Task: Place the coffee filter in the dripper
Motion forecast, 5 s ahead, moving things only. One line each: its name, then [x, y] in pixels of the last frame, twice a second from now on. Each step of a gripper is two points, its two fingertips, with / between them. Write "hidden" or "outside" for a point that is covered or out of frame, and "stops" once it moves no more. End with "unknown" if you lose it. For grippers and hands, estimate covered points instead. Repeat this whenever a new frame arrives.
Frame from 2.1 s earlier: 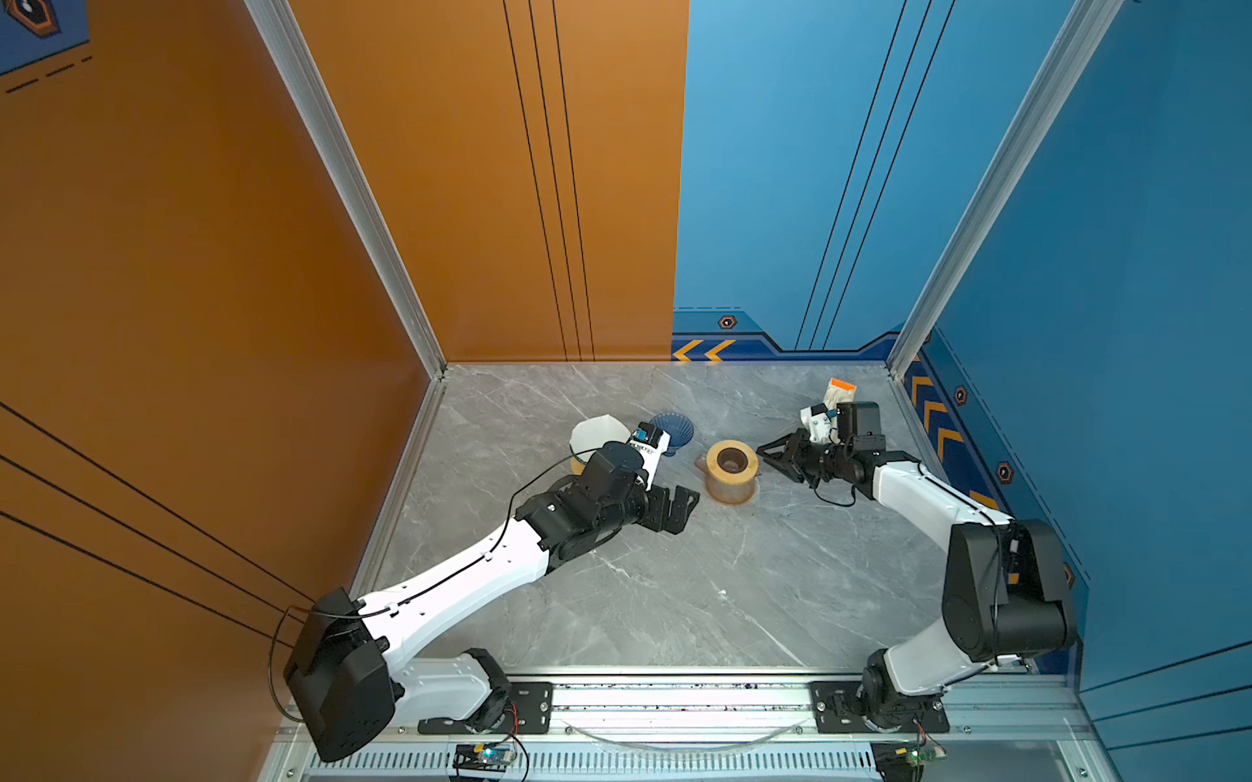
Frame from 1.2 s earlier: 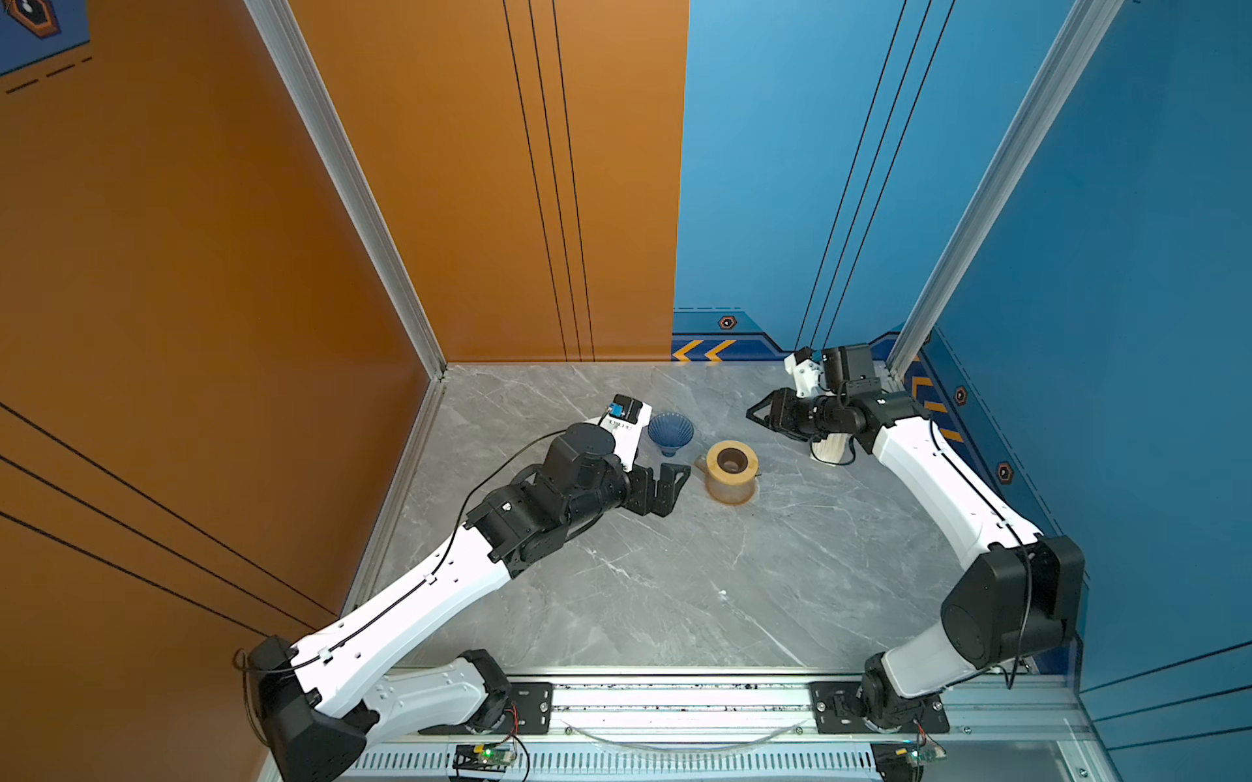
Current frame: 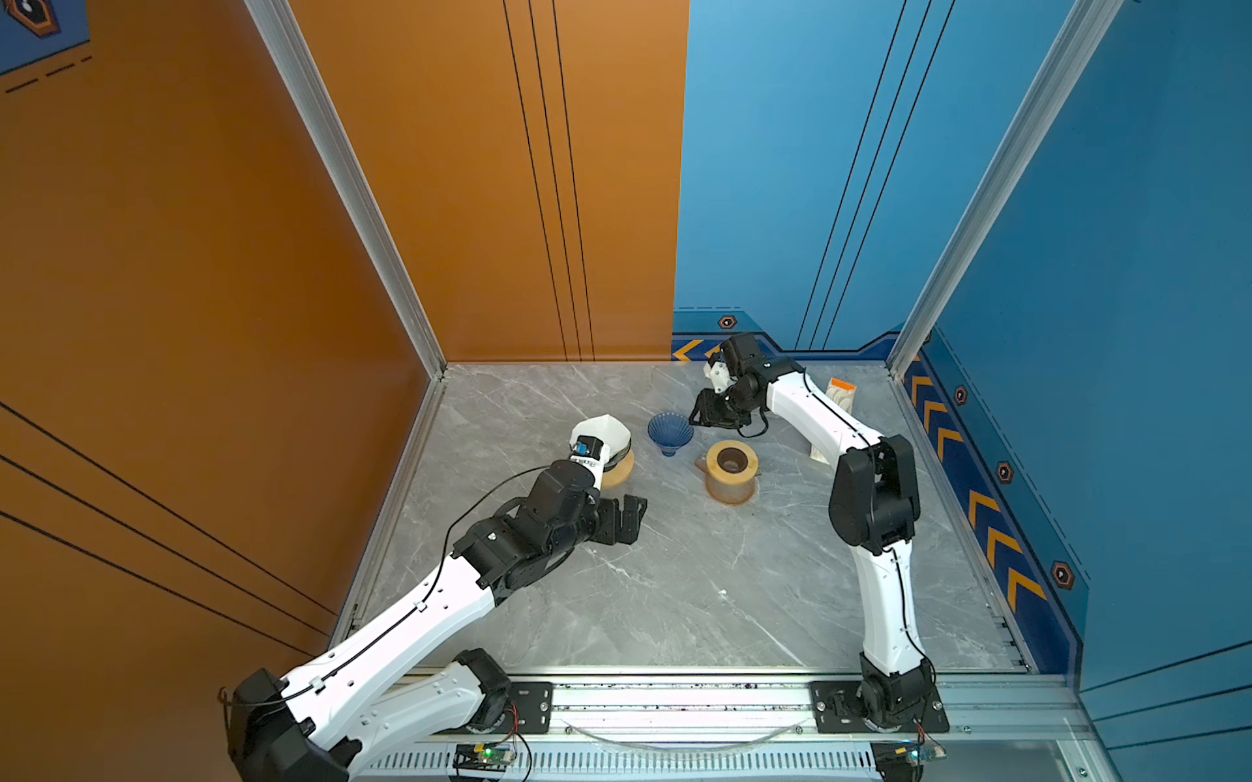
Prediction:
blue ribbed cone dripper: [669, 432] [669, 432] [669, 432] [671, 430] [671, 427] [674, 417] [683, 409] [707, 410] [718, 424] [729, 437] [737, 451]
robot's left gripper: [595, 495]/[644, 504] [596, 498]/[645, 505] [599, 498]/[647, 504] [599, 497]/[647, 503] [598, 497]/[647, 504] [593, 496]/[642, 502] [603, 474]/[653, 484] [631, 459]/[681, 474] [646, 468]/[695, 485] stops
robot's right gripper: [692, 421]/[709, 422] [683, 426]/[698, 427] [681, 431]/[693, 432] [682, 431]/[688, 432] [682, 431]/[683, 431] [683, 428]/[684, 428] [693, 411]/[694, 412] [722, 417]/[722, 417] [749, 437]/[750, 437] [750, 445]/[751, 445] [752, 456]/[753, 456]

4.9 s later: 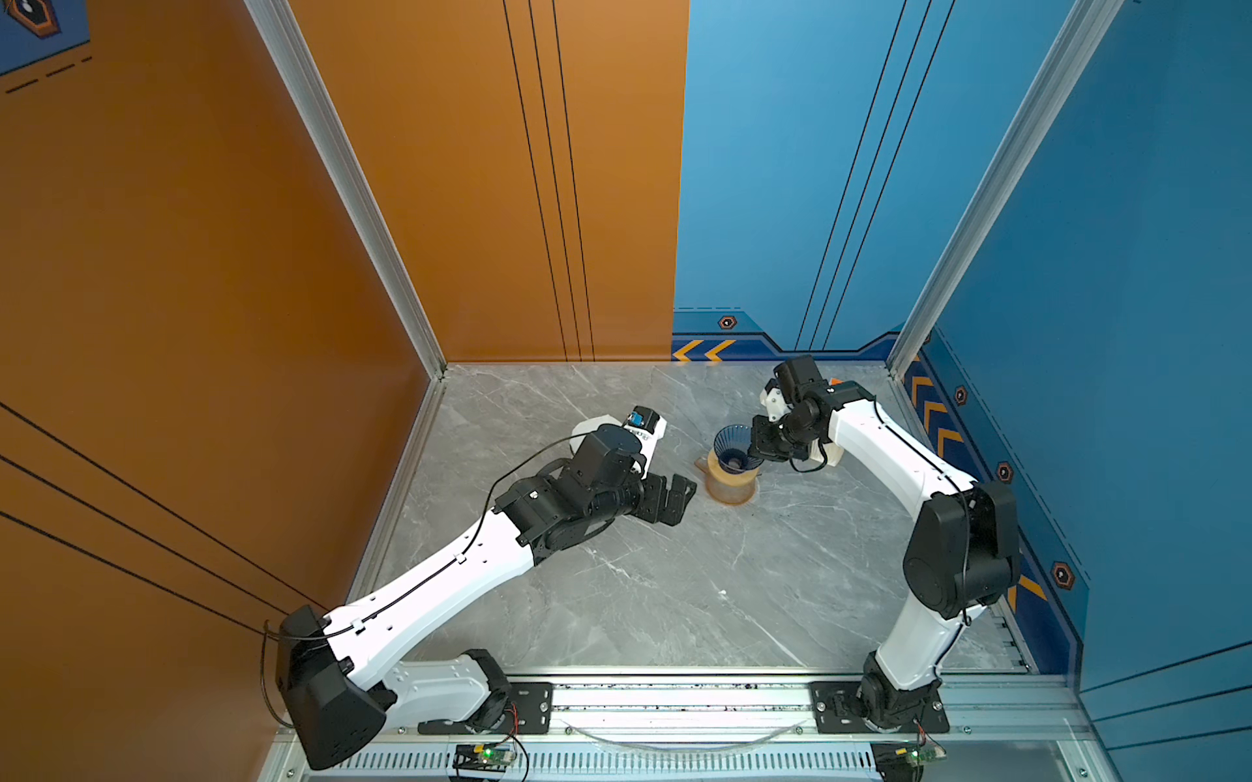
blue ribbed cone dripper: [738, 448] [734, 461] [732, 477] stops
amber carafe with wooden ring: [730, 473] [728, 488] [726, 504] stops
robot's left gripper: [646, 472]/[695, 489] [647, 473]/[695, 491] [651, 467]/[699, 484] [668, 453]/[718, 466] [684, 474]/[715, 479] [692, 478]/[712, 480] [696, 478]/[711, 479] [701, 474]/[712, 474] [708, 472]/[713, 472] stops
robot's right gripper: [752, 454]/[753, 454] [749, 464]/[750, 464] [743, 484]/[747, 484] [745, 461]/[760, 461] [749, 473]/[765, 475] [750, 468]/[758, 469] stops

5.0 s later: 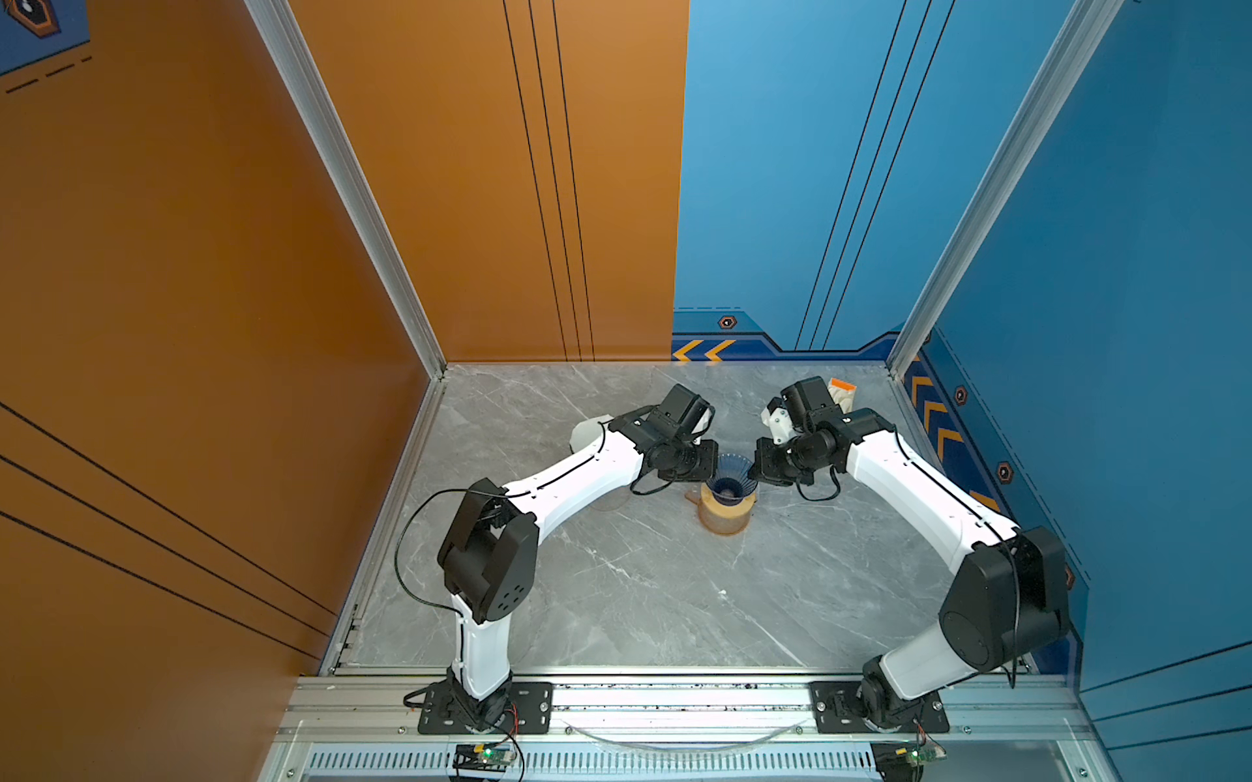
robot's left gripper: [711, 471]/[714, 471] [712, 472]/[715, 472] [712, 469]/[715, 469] [712, 469]/[715, 468] [709, 469]/[723, 468] [696, 446]/[728, 446] [680, 429]/[725, 434] [670, 443]/[714, 453] stops
robot's right gripper: [752, 476]/[752, 476] [753, 476]/[753, 476] [751, 473]/[752, 473] [750, 473]/[751, 473] [743, 471]/[753, 473] [757, 449]/[770, 451] [819, 444]/[833, 448] [857, 459]/[863, 462] [841, 450]/[845, 452] [844, 442]/[847, 444] [842, 439]/[845, 441]

